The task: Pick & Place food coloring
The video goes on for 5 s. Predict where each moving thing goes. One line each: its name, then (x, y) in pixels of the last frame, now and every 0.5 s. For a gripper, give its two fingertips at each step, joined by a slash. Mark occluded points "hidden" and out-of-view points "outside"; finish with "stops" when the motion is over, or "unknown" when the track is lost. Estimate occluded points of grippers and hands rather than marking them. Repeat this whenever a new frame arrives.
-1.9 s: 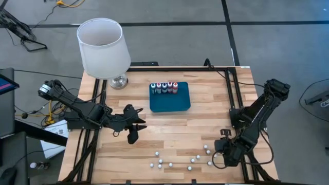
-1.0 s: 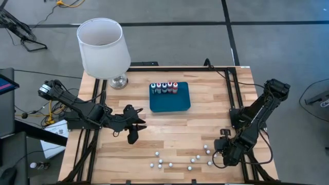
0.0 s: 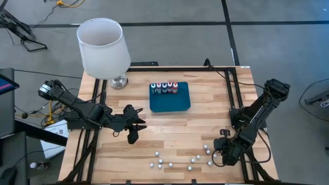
robot's left gripper: (146, 123)/(147, 127) (146, 123)/(147, 127) (146, 123)/(147, 127) (146, 123)/(146, 127) (146, 123)/(146, 127) (143, 125)/(143, 129) (143, 118)/(144, 122) (145, 103)/(147, 106) (143, 98)/(145, 102) (141, 96)/(143, 100) (140, 97)/(143, 100)
robot's right gripper: (219, 152)/(219, 148) (219, 152)/(219, 149) (219, 151)/(219, 149) (219, 149)/(218, 147) (212, 143)/(212, 141) (196, 119)/(196, 118) (189, 92)/(189, 91) (188, 84)/(188, 83) (185, 87)/(184, 86) stops

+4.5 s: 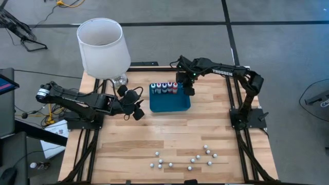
robot's left gripper: (141, 96)/(143, 100) (140, 97)/(143, 100) (140, 97)/(142, 100) (140, 96)/(142, 99) (139, 96)/(142, 99) (139, 96)/(142, 99) (139, 96)/(142, 99) (139, 95)/(142, 99) (139, 92)/(142, 95) (147, 86)/(149, 89) (149, 84)/(150, 88)
robot's right gripper: (183, 87)/(182, 86) (183, 88)/(183, 86) (184, 89)/(184, 88) (183, 89)/(183, 88) (183, 90)/(183, 89) (183, 90)/(183, 89) (185, 89)/(185, 86) (190, 87)/(189, 84) (198, 103)/(198, 99) (204, 127)/(203, 123) (213, 147)/(213, 143)

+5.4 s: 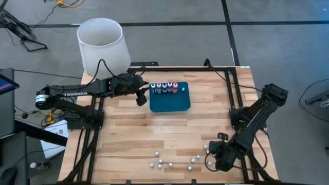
robot's left gripper: (149, 84)/(151, 87) (149, 84)/(151, 87) (149, 84)/(151, 87) (149, 84)/(151, 87) (149, 84)/(151, 88) (149, 84)/(151, 88) (149, 84)/(151, 88) (149, 84)/(151, 88) (149, 86)/(151, 89) (147, 90)/(148, 93) (145, 94)/(146, 97)
robot's right gripper: (215, 156)/(215, 152) (215, 157)/(215, 153) (216, 157)/(216, 152) (215, 156)/(216, 154) (215, 156)/(215, 154) (216, 158)/(216, 156) (217, 157)/(217, 155) (217, 153)/(217, 152) (215, 135)/(215, 134) (206, 113)/(206, 112) (192, 94)/(192, 93)

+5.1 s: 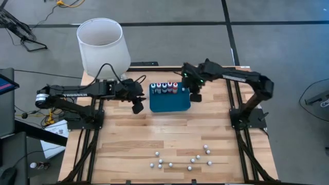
robot's right gripper: (190, 92)/(190, 91) (186, 92)/(186, 91) (183, 94)/(183, 93) (184, 95)/(184, 94) (182, 94)/(182, 93) (184, 95)/(184, 94) (183, 93)/(183, 92) (184, 95)/(184, 94) (184, 94)/(184, 93) stops

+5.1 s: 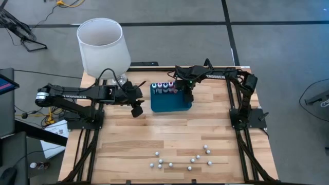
robot's left gripper: (143, 97)/(144, 101) (143, 97)/(144, 101) (148, 110)/(147, 113) (150, 122)/(149, 126) (153, 142)/(153, 146) (158, 151)/(156, 155) (158, 151)/(156, 155) (160, 152)/(158, 155) (158, 151)/(157, 155) stops
robot's right gripper: (184, 95)/(184, 91) (183, 89)/(183, 85) (190, 92)/(190, 88) (199, 107)/(199, 103) (205, 111)/(206, 107) (207, 115)/(207, 111) (207, 117)/(208, 113) stops

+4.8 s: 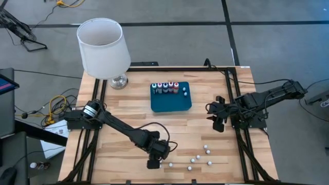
robot's left gripper: (157, 151)/(157, 155) (157, 150)/(157, 154) (156, 150)/(157, 154) (155, 150)/(156, 154) (156, 151)/(156, 153) (156, 148)/(156, 149) (156, 140)/(156, 142) (155, 123)/(156, 124) (159, 99)/(160, 100) (162, 98)/(164, 98) (159, 99)/(161, 100)
robot's right gripper: (207, 118)/(207, 114) (207, 118)/(207, 114) (207, 118)/(207, 114) (207, 118)/(207, 114) (206, 117)/(207, 113) (206, 117)/(207, 113) (206, 117)/(207, 113) (206, 116)/(207, 112) (204, 113)/(206, 109) (204, 109)/(206, 105) (204, 108)/(206, 105)

